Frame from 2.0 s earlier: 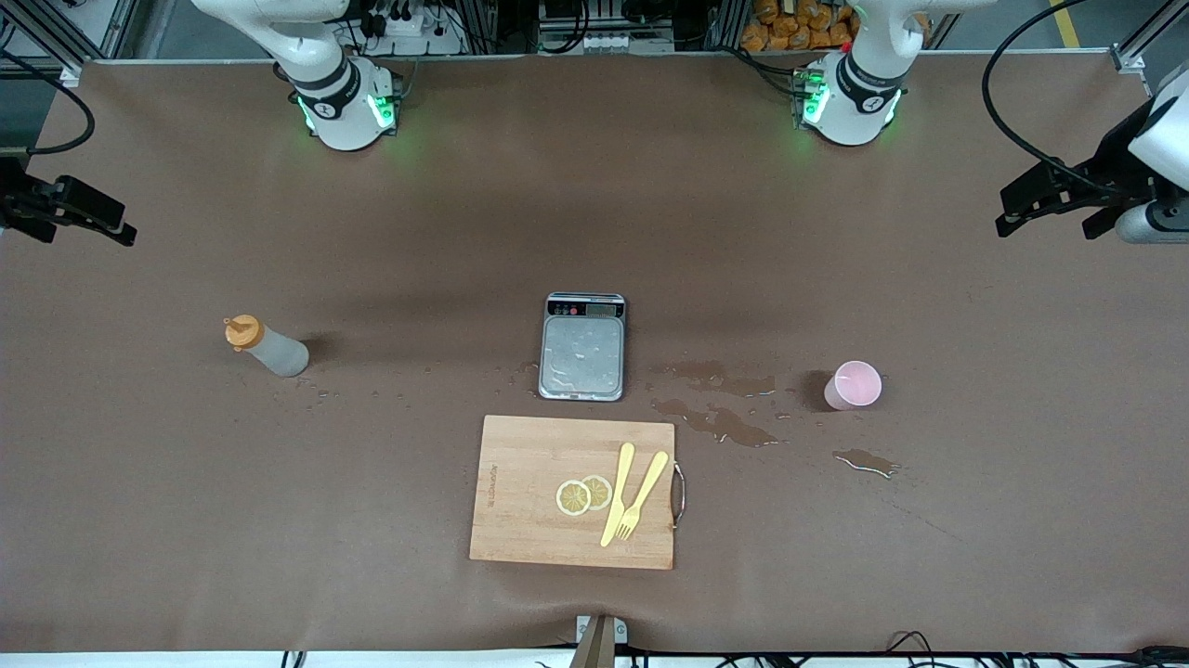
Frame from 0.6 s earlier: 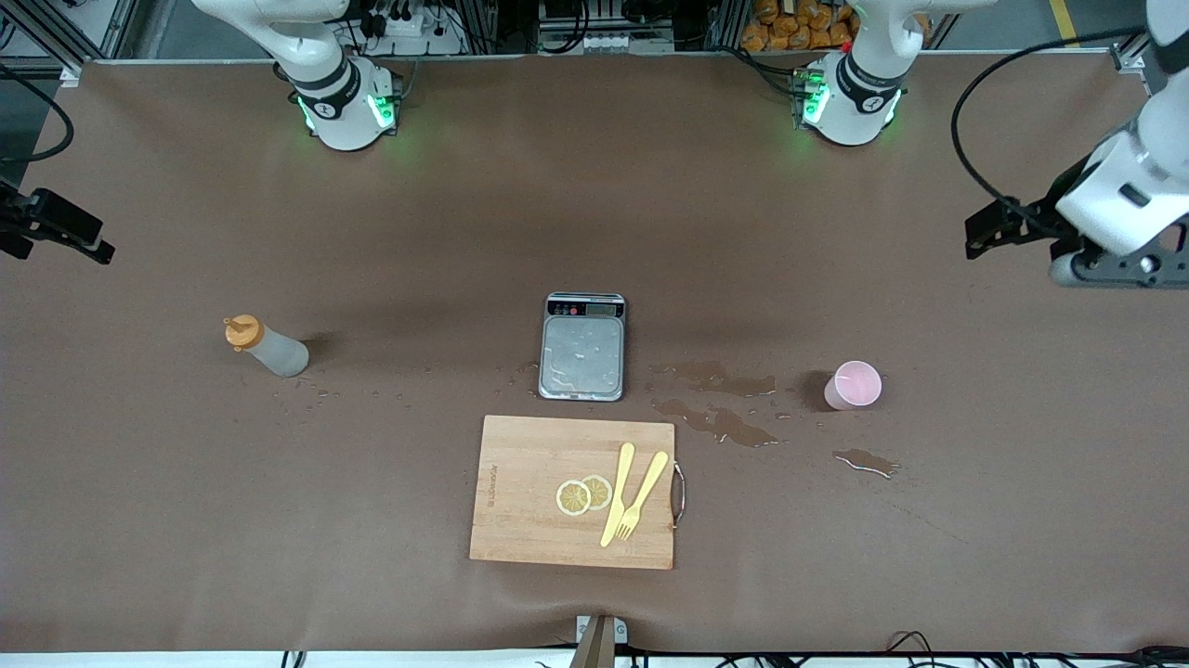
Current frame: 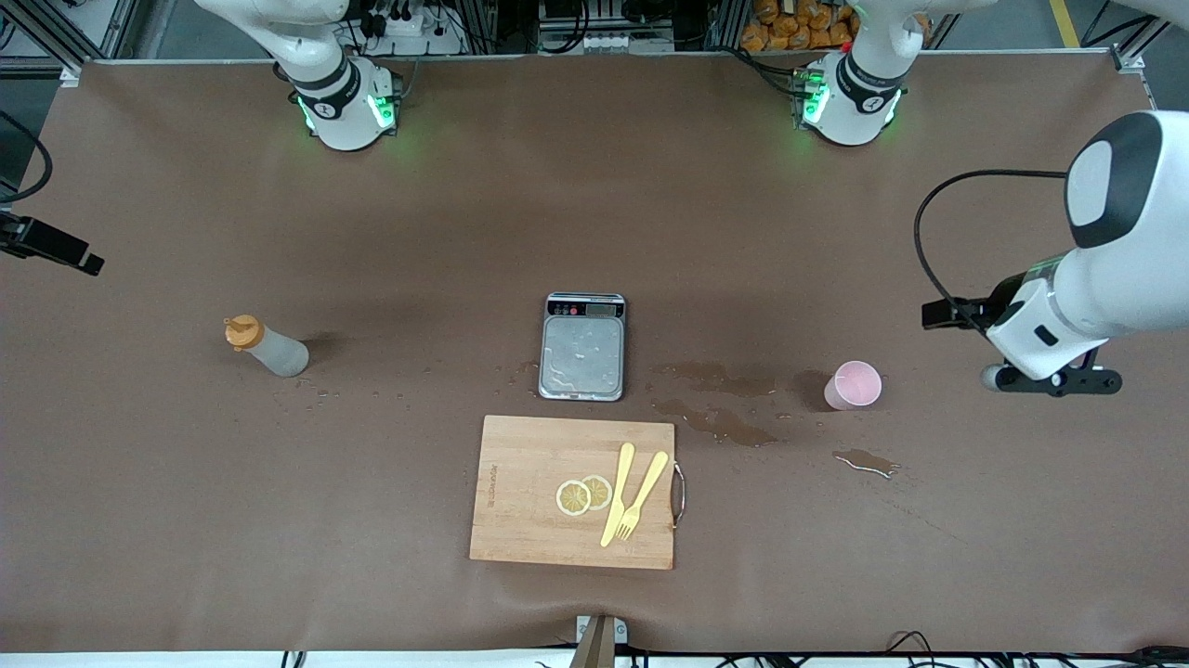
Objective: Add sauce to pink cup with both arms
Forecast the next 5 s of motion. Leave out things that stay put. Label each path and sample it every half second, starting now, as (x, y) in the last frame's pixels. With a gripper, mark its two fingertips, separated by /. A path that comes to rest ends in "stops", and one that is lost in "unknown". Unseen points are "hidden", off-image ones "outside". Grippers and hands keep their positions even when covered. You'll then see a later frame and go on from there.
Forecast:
pink cup: (853, 386) (853, 386) (853, 386) (853, 386) (853, 386) (852, 386) (851, 386) (854, 384) (860, 398) (811, 404) (737, 387)
robot's left gripper: (929, 322)/(996, 323) (914, 367)/(977, 367) (873, 373)/(928, 369) (847, 375)/(895, 370) (855, 375)/(905, 372) (855, 376)/(906, 375) (858, 381)/(888, 384) (868, 385)/(870, 385) (886, 403)/(889, 403) (837, 409)/(840, 409) (712, 362)/(715, 362)
robot's right gripper: (32, 253)/(99, 268) (45, 246)/(87, 283) (64, 246)/(82, 297) (96, 254)/(98, 310) (132, 271)/(128, 327) (171, 294)/(165, 348) (212, 314)/(207, 364) (239, 326)/(235, 374) (250, 330)/(246, 378) (259, 331)/(258, 378) (271, 331)/(271, 372)

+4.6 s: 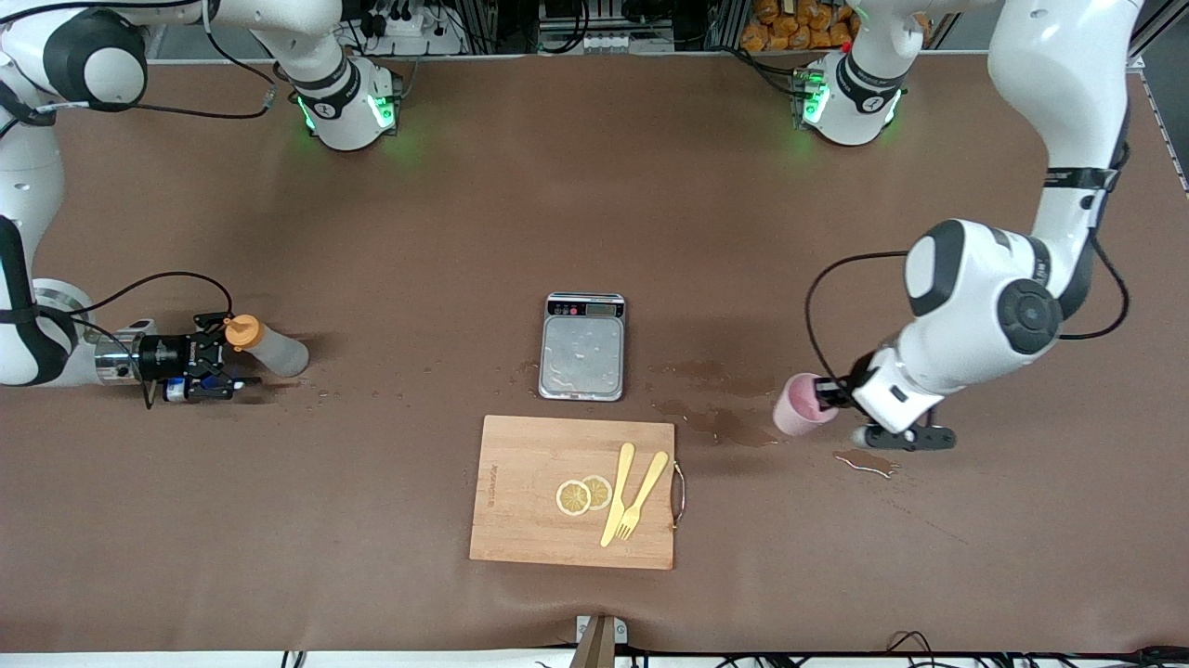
sauce bottle with orange cap: (269, 347) (269, 350) (268, 354) (267, 359) (260, 367) (259, 376) (273, 380) (293, 380) (315, 380) (354, 376) (392, 370)
pink cup: (804, 405) (725, 384) (646, 364) (582, 347) stops
robot's left gripper: (820, 405)/(823, 405) (692, 352)/(695, 352) (612, 328)/(614, 328) (598, 342)/(601, 342) (600, 339)/(602, 338) (583, 332)/(608, 328) (583, 337)/(634, 329) (629, 322)/(686, 313) (709, 307)/(772, 302) (804, 284)/(875, 284) (892, 250)/(969, 254)
robot's right gripper: (261, 331)/(259, 378) (272, 332)/(272, 371) (275, 339)/(275, 364) (272, 348)/(272, 369) (264, 356)/(265, 378) (257, 366)/(259, 388) (259, 370)/(262, 393) (274, 371)/(277, 394) (313, 366)/(315, 390) (348, 361)/(348, 383) (382, 351)/(380, 373)

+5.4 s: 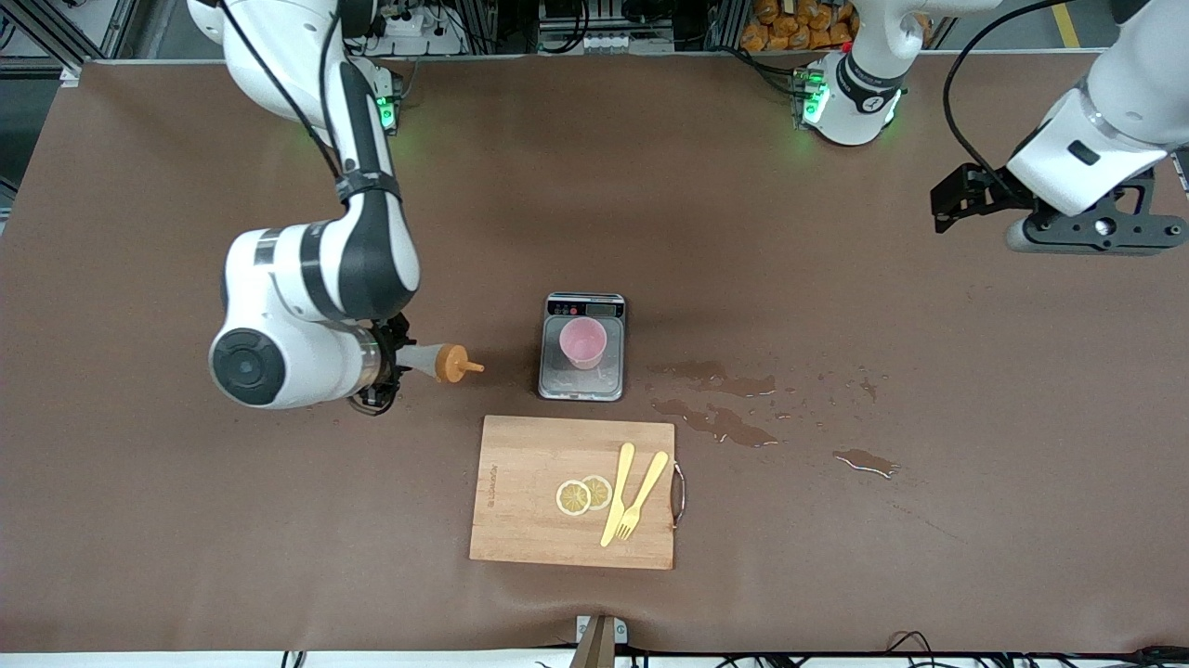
sauce bottle with orange cap: (425, 360) (452, 349) (474, 339) (486, 336) (498, 333) (507, 331) (481, 337) (456, 344) (414, 349) (329, 350) (266, 351)
robot's left gripper: (940, 227)/(1021, 230) (973, 226)/(1054, 229) (971, 225)/(1052, 229) (956, 222)/(1034, 228) (963, 227)/(1042, 232) (963, 228)/(1044, 233) (958, 229)/(1040, 235) (959, 230)/(1040, 236) (951, 229)/(1032, 235) stops
robot's right gripper: (410, 342)/(406, 364) (433, 330)/(428, 353) (453, 318)/(448, 340) (468, 309)/(463, 330) (478, 313)/(472, 333) (482, 312)/(477, 332) (480, 315)/(475, 334) (458, 330)/(454, 351) (408, 339)/(409, 361) (310, 340)/(315, 363) (257, 339)/(263, 359)

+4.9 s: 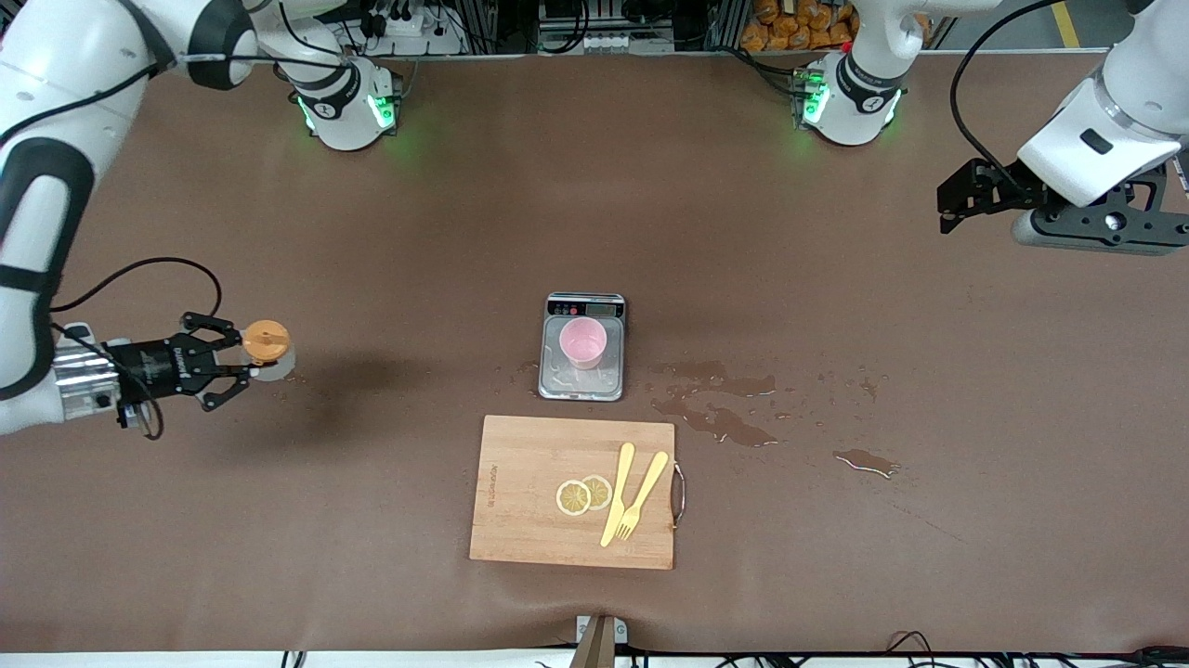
robot's right gripper: (268, 339)/(274, 360) (264, 342)/(268, 361) (249, 341)/(251, 359) (259, 338)/(261, 355) (248, 330)/(252, 371) (197, 332)/(203, 377) (130, 319)/(142, 365) (124, 309)/(151, 352) (148, 290)/(192, 327) (88, 275)/(140, 304) (50, 248)/(111, 271)

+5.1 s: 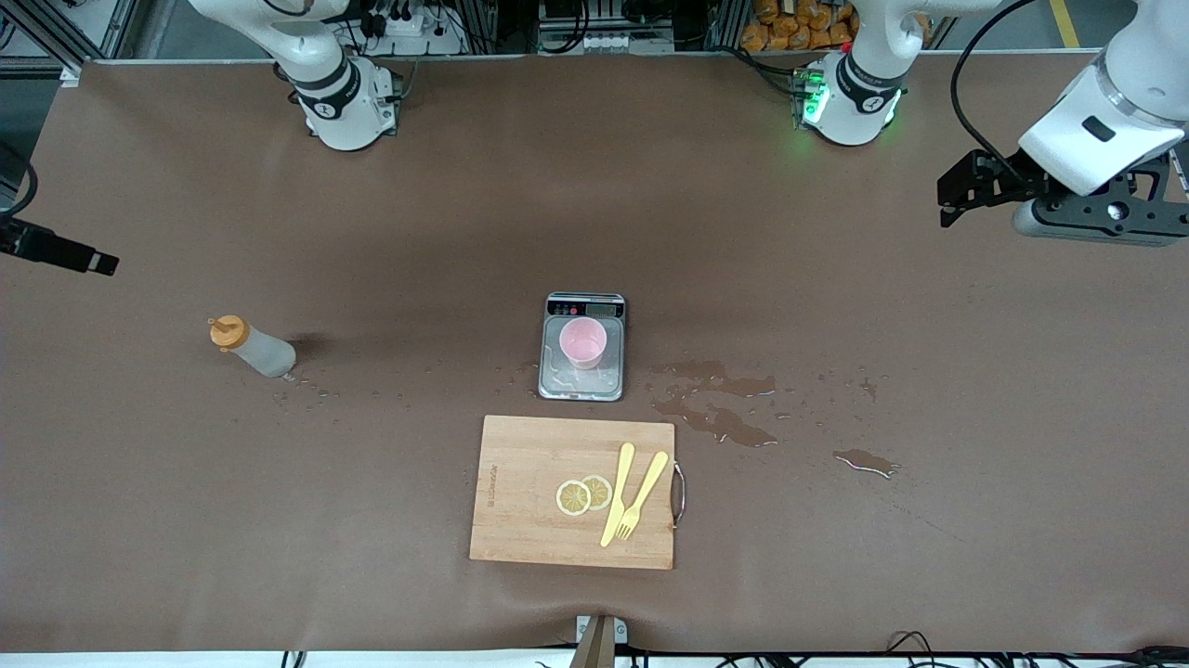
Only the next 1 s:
robot's right gripper: (53, 245)/(115, 266) (63, 224)/(132, 241) (46, 232)/(113, 251)

